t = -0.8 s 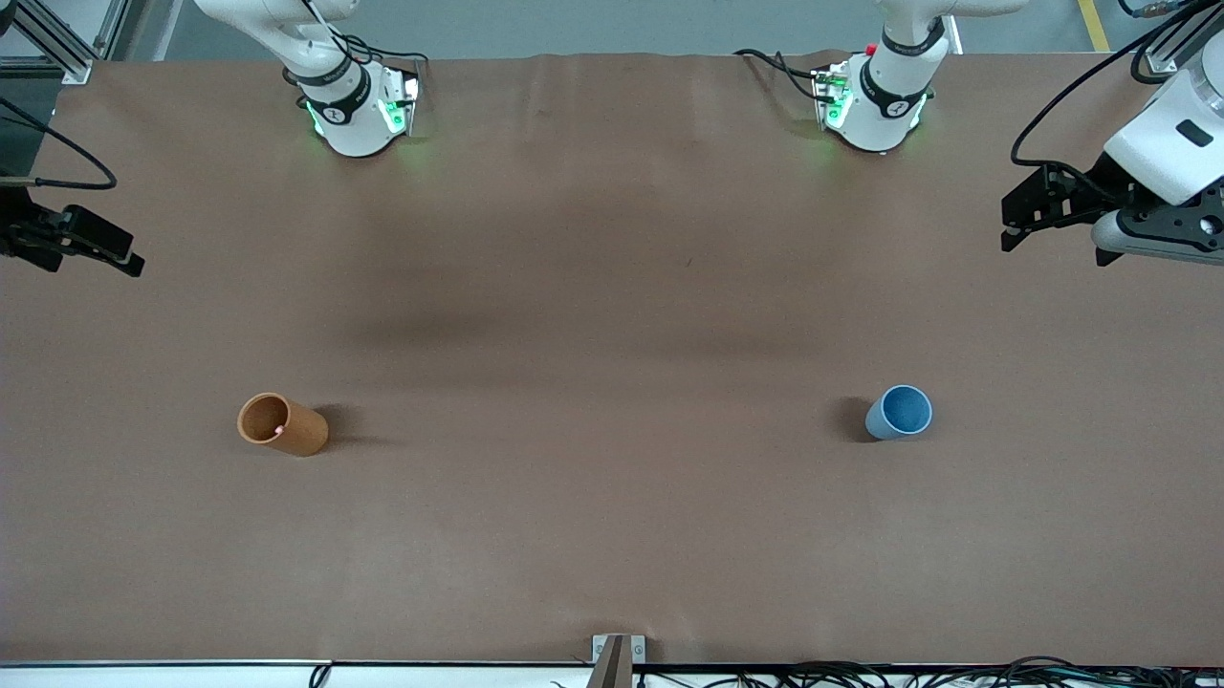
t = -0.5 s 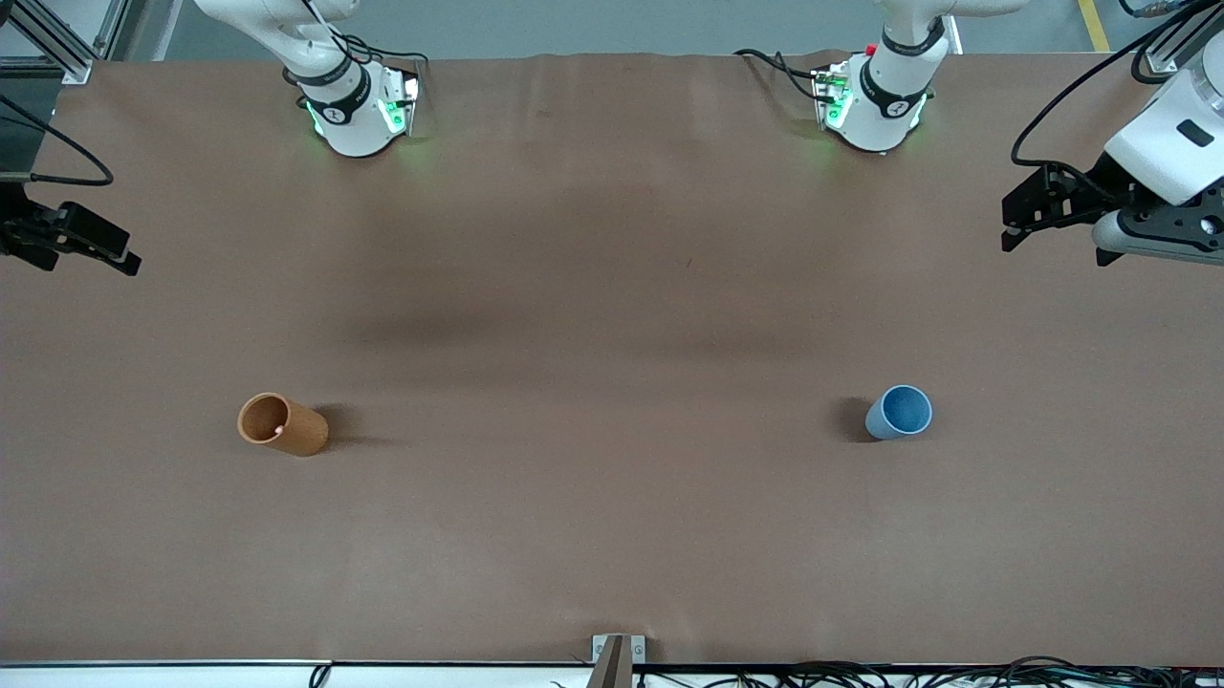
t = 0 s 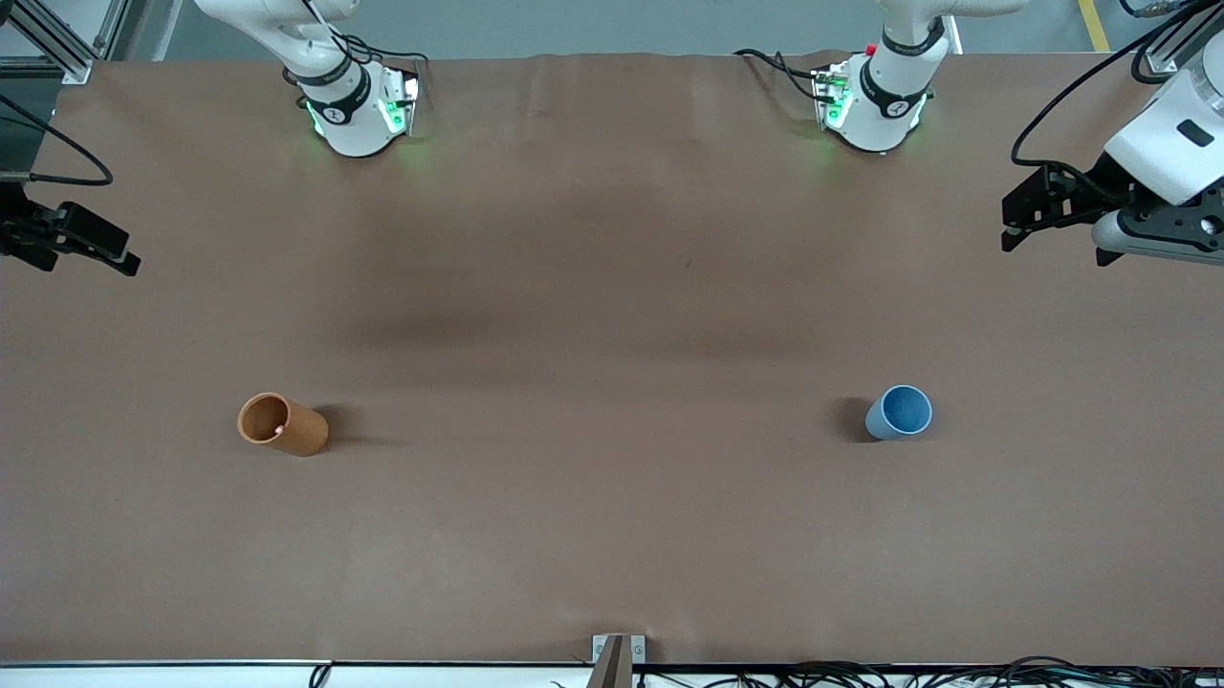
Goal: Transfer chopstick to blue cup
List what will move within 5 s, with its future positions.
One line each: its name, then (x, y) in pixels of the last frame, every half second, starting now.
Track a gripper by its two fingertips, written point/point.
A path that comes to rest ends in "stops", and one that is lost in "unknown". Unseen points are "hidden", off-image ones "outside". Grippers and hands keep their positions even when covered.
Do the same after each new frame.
blue cup: (899, 413) (899, 413) (899, 413) (897, 413) (896, 413) (851, 406) (764, 392) (678, 378) (664, 375) stops
pink chopstick: (283, 430) hidden hidden hidden hidden hidden hidden (273, 428) (240, 410) (271, 387) (473, 352)
robot's left gripper: (1008, 245)/(1095, 258) (975, 306)/(1054, 318) (914, 411)/(978, 421) (902, 417)/(958, 423) (901, 418)/(937, 421) (913, 424)/(916, 424) (822, 408)/(825, 407) (699, 375)/(701, 374) (676, 372)/(679, 371) (672, 373)/(681, 370) (698, 392)/(748, 378)
robot's right gripper: (56, 264)/(133, 268) (87, 336)/(166, 340) (202, 418)/(269, 416) (219, 428)/(288, 418) (233, 445)/(297, 424) (247, 444)/(288, 428) (263, 440)/(274, 435) (240, 435)/(248, 432) (172, 417)/(180, 415) (202, 376)/(209, 376) (442, 325)/(448, 325)

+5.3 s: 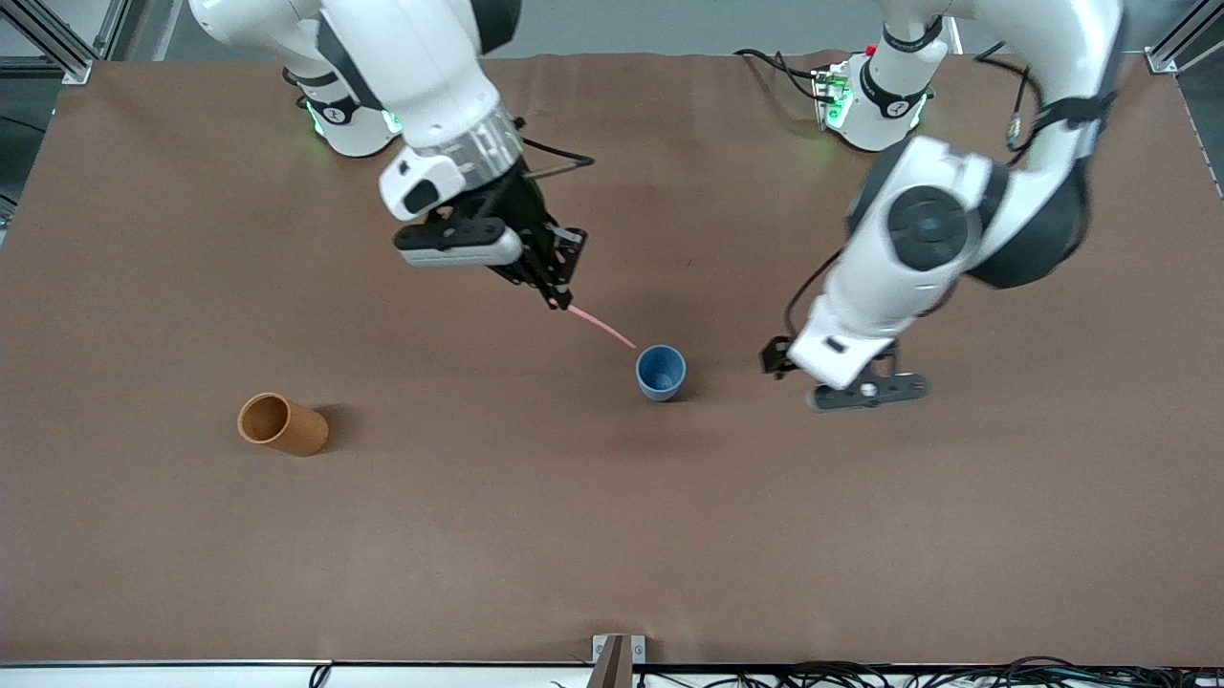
pink chopstick: (600, 325) (635, 337) (641, 354) (638, 373) stops
robot's left gripper: (780, 373)/(844, 366) (938, 319)/(1015, 330) (1008, 232)/(1096, 248) stops
robot's right gripper: (559, 305)/(566, 305) (617, 318)/(624, 318) (631, 340)/(637, 340) (628, 346)/(649, 343) (551, 352)/(620, 351) (296, 303)/(371, 321) (133, 287)/(206, 305) (35, 230)/(115, 243) (1, 184)/(85, 197) (20, 223)/(102, 230) (28, 234)/(110, 238)

